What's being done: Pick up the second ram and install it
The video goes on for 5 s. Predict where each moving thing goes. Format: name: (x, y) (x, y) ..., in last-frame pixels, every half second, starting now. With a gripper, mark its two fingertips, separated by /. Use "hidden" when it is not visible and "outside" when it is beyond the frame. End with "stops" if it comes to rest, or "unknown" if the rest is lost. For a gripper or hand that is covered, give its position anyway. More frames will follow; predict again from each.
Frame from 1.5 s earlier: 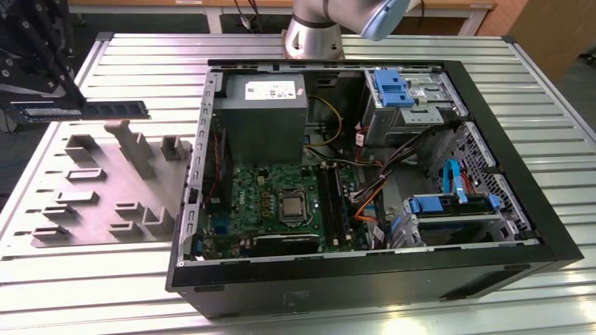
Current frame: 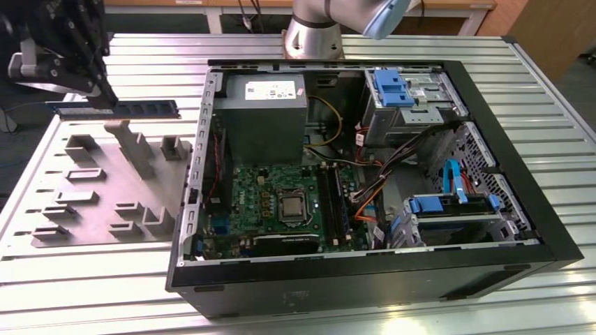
blue RAM stick: (114, 110) (125, 109) (137, 109) (148, 109) (159, 108) (172, 108) (185, 108) (199, 108) (212, 108) (225, 108) (238, 107)
gripper: (113, 113)/(113, 114) (126, 113)/(126, 114) (136, 112)/(136, 113) (147, 112)/(147, 113) (159, 112)/(159, 113) (171, 112)/(171, 113) (184, 111)/(184, 112) (197, 111)/(197, 112) (210, 111)/(209, 112) (222, 110)/(222, 111) (235, 110)/(235, 111)

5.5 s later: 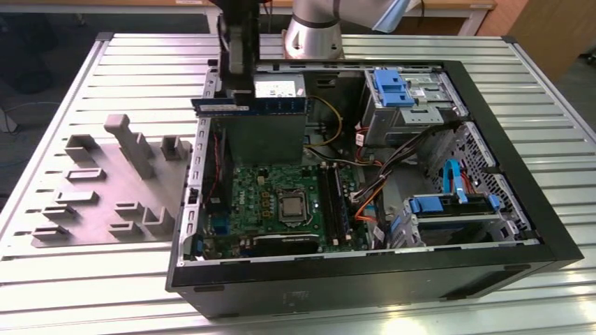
blue RAM stick: (251, 107) (260, 107) (268, 107) (276, 107) (282, 109) (285, 113) (288, 118) (290, 122) (292, 127) (293, 131) (294, 136)
gripper: (247, 110)/(247, 111) (260, 109)/(260, 110) (273, 109)/(273, 110) (276, 109)/(276, 110) (276, 112)/(276, 112) (278, 116)/(278, 117) (283, 120)/(283, 121) (286, 124)/(286, 125) (287, 129)/(287, 130) (288, 134)/(288, 135) (289, 138)/(289, 139)

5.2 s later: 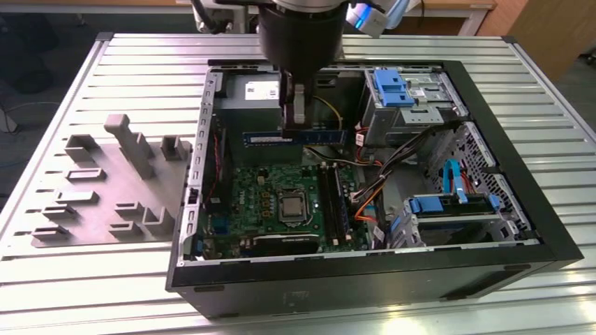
blue RAM stick: (294, 138) (295, 141) (295, 145) (295, 149) stops

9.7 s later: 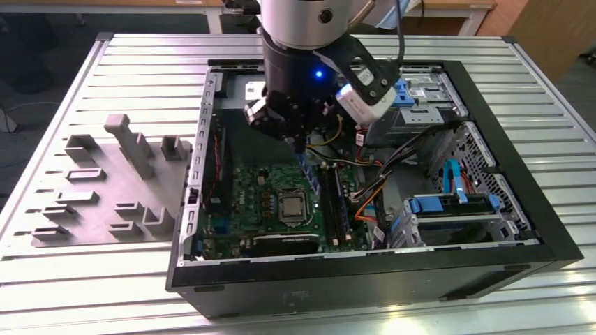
blue RAM stick: (300, 154) (301, 155) (301, 155) (301, 155) (302, 155) (306, 155) (313, 156) (321, 157) (325, 159) (328, 163) (327, 167)
gripper: (298, 152)/(297, 153) (299, 153)/(298, 153) (299, 153)/(298, 153) (300, 154)/(299, 154) (300, 154)/(299, 154) (305, 154)/(304, 154) (312, 154)/(312, 154) (320, 154)/(319, 154) (325, 155)/(324, 155) (326, 159)/(325, 159) (326, 163)/(325, 163)

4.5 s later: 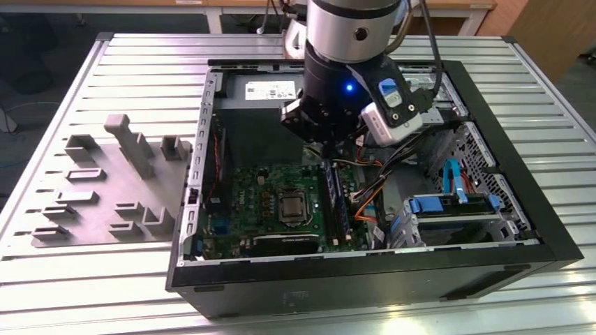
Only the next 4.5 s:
blue RAM stick: (328, 163) (327, 167) (327, 171) (327, 176) (326, 180) (328, 183) (329, 185) (330, 187) (330, 190) (330, 192)
gripper: (326, 159)/(325, 159) (326, 163)/(325, 163) (325, 167)/(325, 167) (325, 171)/(324, 171) (324, 175)/(323, 175) (325, 179)/(324, 179) (328, 181)/(327, 181) (329, 183)/(328, 183) (329, 186)/(328, 186) (329, 188)/(328, 188)

